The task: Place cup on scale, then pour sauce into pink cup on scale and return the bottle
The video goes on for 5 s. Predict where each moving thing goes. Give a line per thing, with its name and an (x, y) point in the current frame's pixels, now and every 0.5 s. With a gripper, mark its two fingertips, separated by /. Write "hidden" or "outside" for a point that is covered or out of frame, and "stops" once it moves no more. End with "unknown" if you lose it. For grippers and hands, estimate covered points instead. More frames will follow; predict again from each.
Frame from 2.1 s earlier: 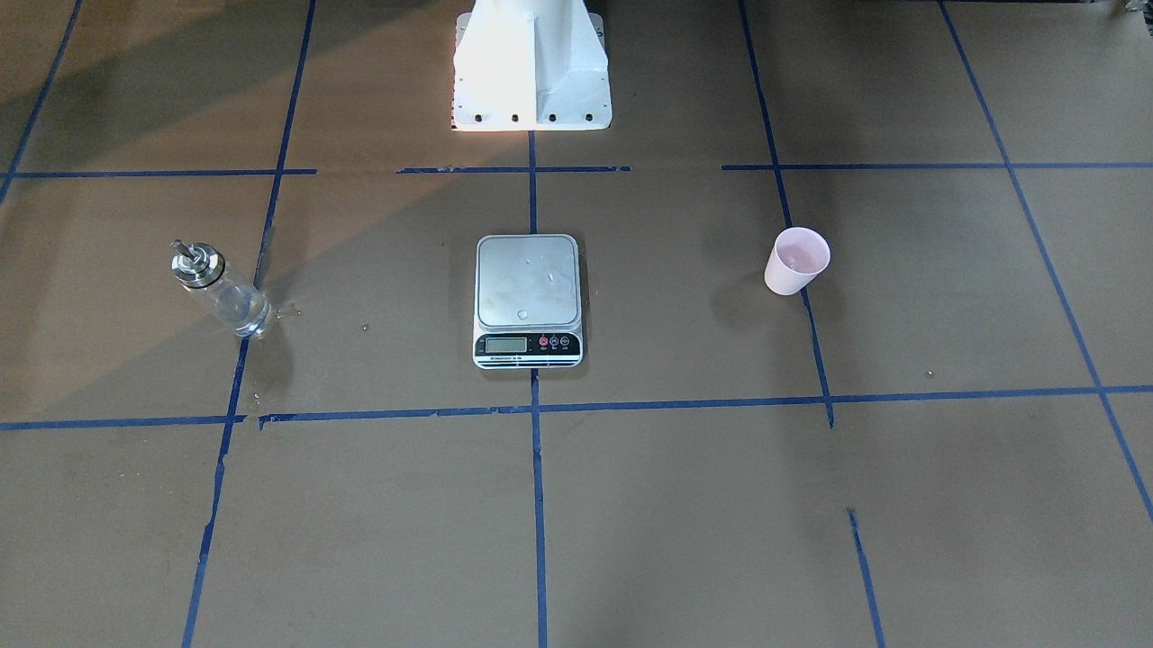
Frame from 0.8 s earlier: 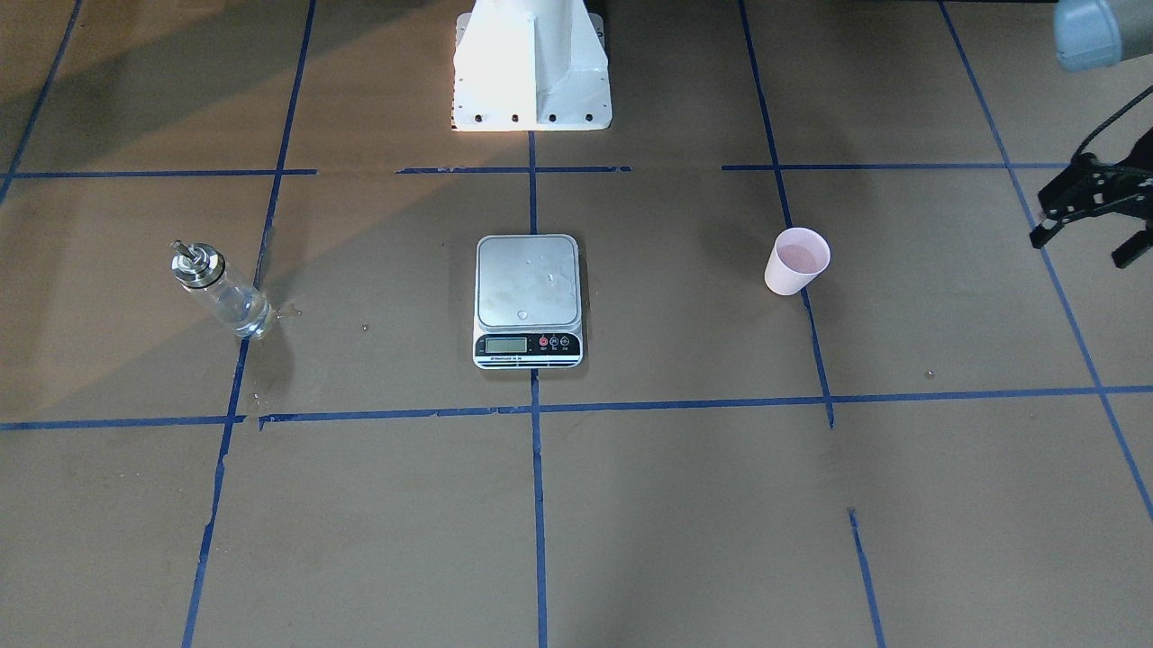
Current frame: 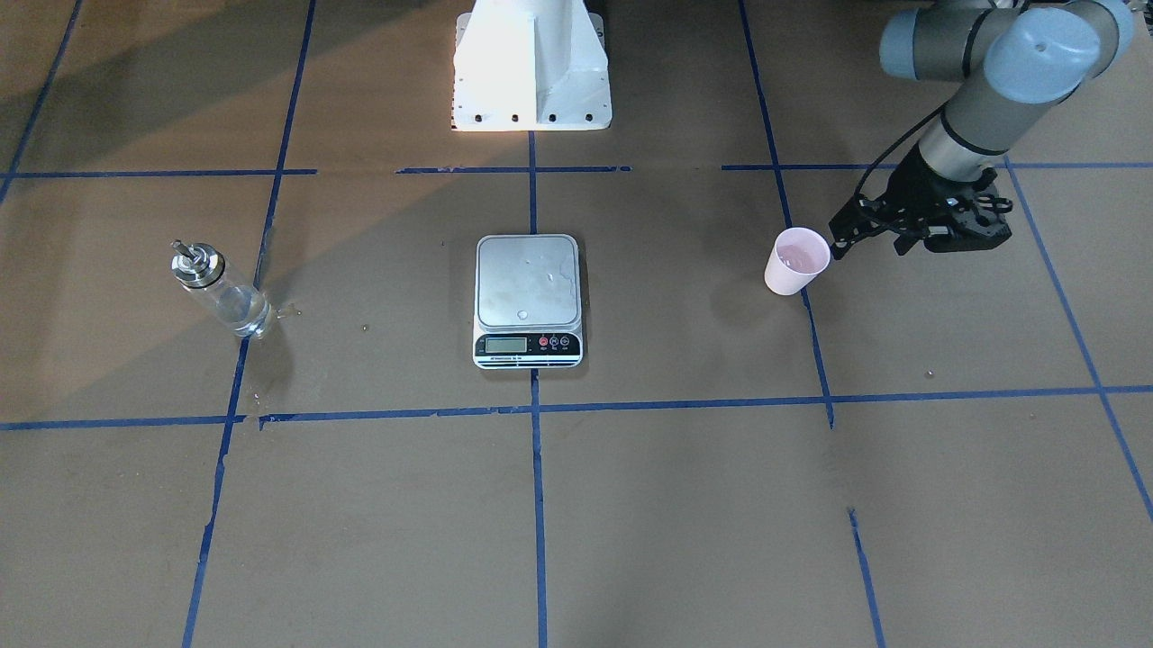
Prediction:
pink cup: (795, 261) (795, 261) (794, 261) (793, 261) (750, 256) (687, 249) (628, 250) (570, 254) (526, 257) stops
robot's left gripper: (898, 254)/(839, 257) (863, 247)/(806, 251) (848, 254)/(797, 258) (827, 261)/(806, 262) (815, 254)/(813, 254) (743, 245)/(740, 246) (590, 233)/(588, 233) (547, 241)/(545, 242) (550, 246)/(546, 247) (568, 223)/(521, 236) (621, 205)/(553, 219)

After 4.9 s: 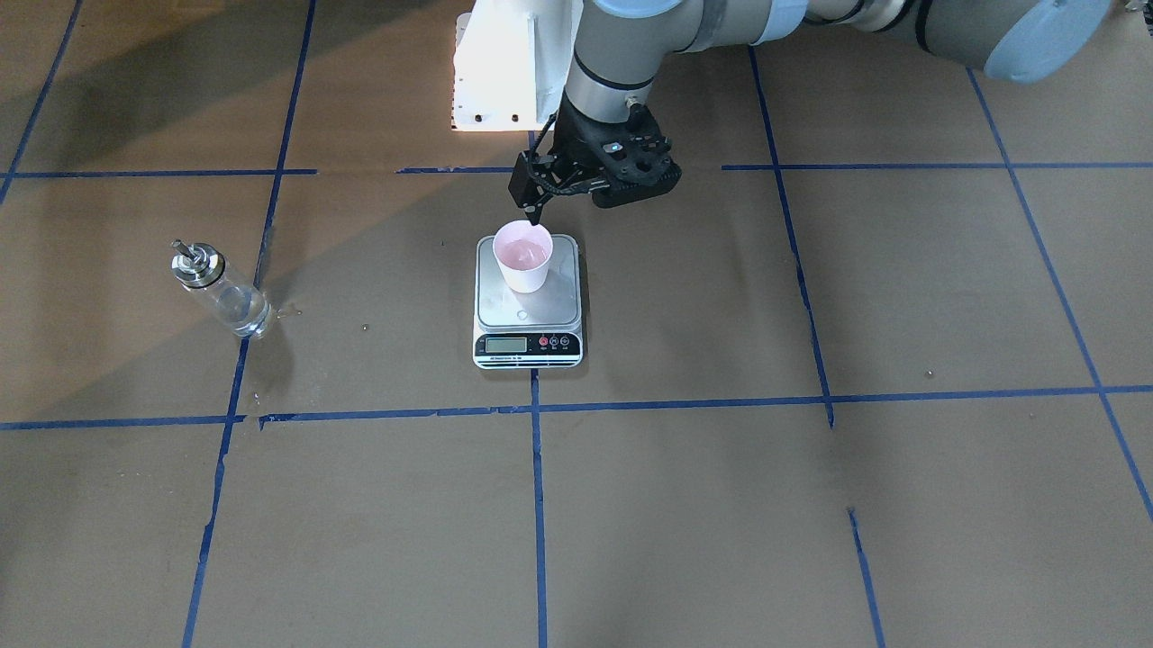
clear glass bottle with metal spout: (223, 292) (223, 292) (223, 292) (223, 292) (223, 292) (223, 292) (223, 292) (223, 293) (222, 295) (237, 280) (273, 260)
robot's left gripper: (598, 204)/(533, 219) (702, 218)/(627, 228) (829, 237)/(749, 239) (956, 259)/(869, 255) (1049, 274)/(957, 262) (1056, 279)/(964, 267) (1056, 280)/(964, 268) (1057, 282)/(964, 271) (1065, 286)/(971, 277) (1065, 286)/(971, 276) (1073, 286)/(980, 275)
robot's right gripper: outside (13, 167)/outside (147, 147)/(75, 147) (235, 181)/(168, 175) (254, 243)/(187, 233) (269, 281)/(203, 268) (271, 299)/(204, 284) (257, 311)/(190, 295) (248, 322)/(199, 310) (255, 316)/(201, 306) (300, 297)/(242, 292)

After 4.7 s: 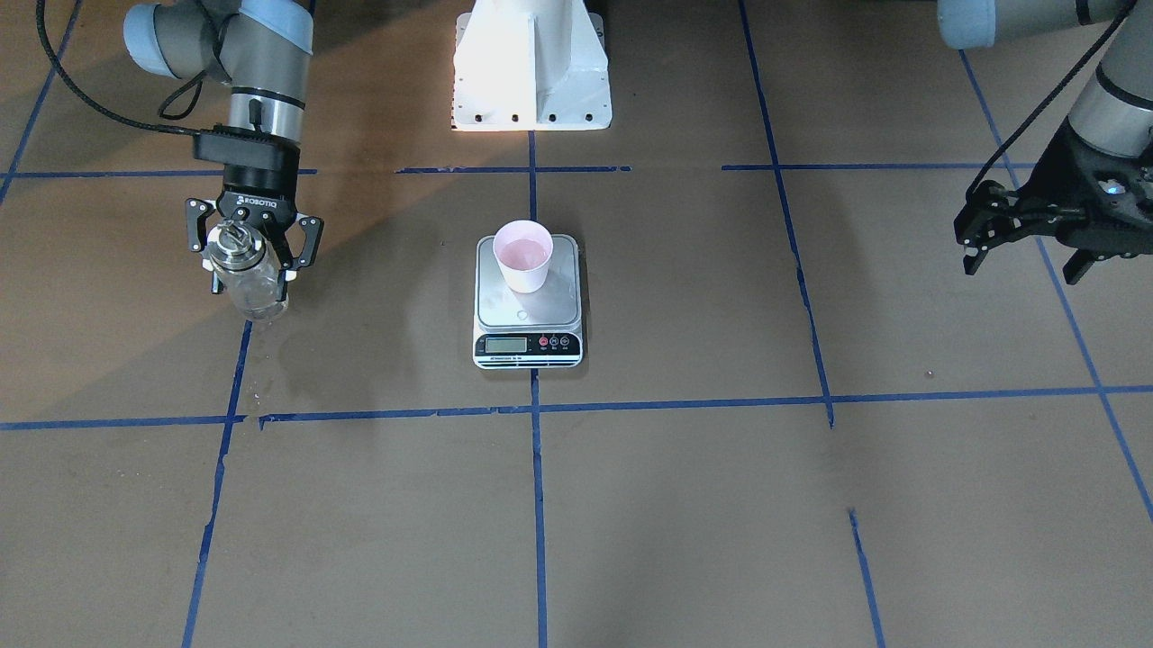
clear glass bottle with metal spout: (247, 270) (293, 253) (339, 236) (360, 232) (374, 231) (383, 231) (381, 232) (379, 233) (379, 236) stops
robot's left gripper: (1068, 285)/(974, 275) (1082, 290)/(991, 277) outside/(1090, 290) outside/(1147, 298) outside outside outside outside stops
robot's right gripper: (273, 305)/(218, 297) (314, 290)/(257, 285) (360, 266)/(313, 257) (368, 270)/(341, 252) (375, 268)/(369, 247) (362, 266)/(373, 245) (352, 262)/(377, 242) (356, 263)/(377, 242) (367, 279)/(368, 256) (389, 281)/(369, 261) (394, 278)/(353, 267)

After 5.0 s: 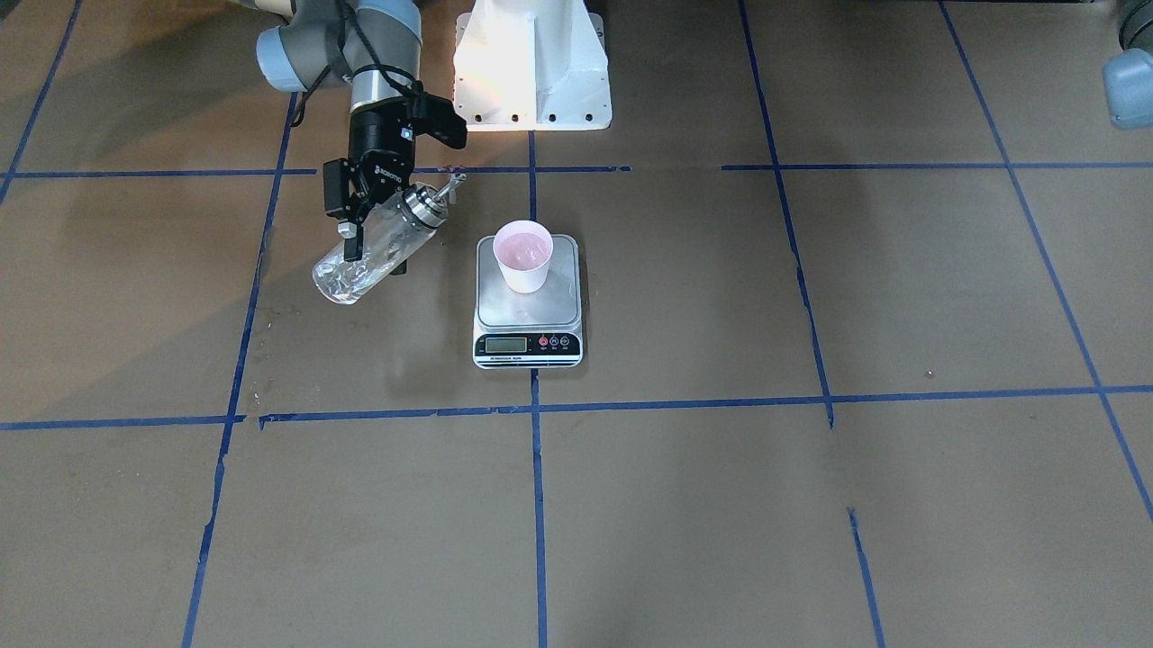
clear glass bottle with metal spout: (382, 243) (330, 252) (280, 262) (262, 271) (243, 280) (225, 290) stops
robot's right gripper: (394, 278)/(354, 266) (369, 287)/(316, 285) (308, 292)/(253, 293) (277, 304)/(226, 302) (254, 315)/(204, 311) (253, 317)/(203, 313) (256, 318)/(204, 314) (271, 305)/(201, 301) (257, 266)/(186, 264) (215, 223)/(137, 219) (17, 202)/outside

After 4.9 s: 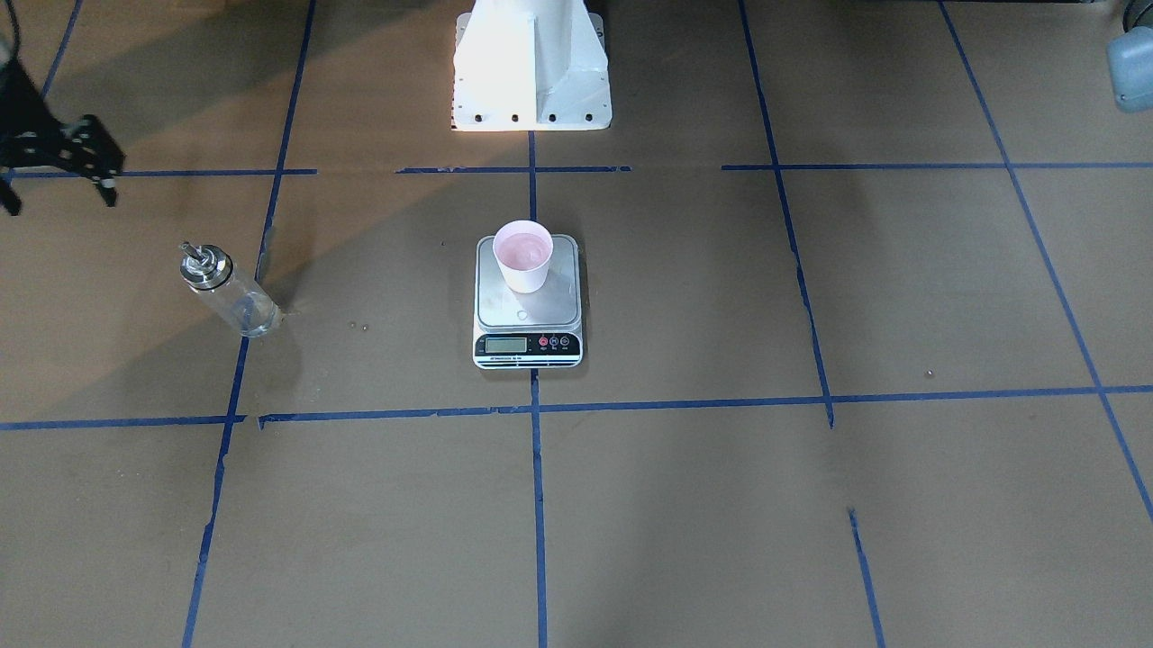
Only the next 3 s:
robot's right gripper: (92, 201)/(4, 211) outside outside outside stops

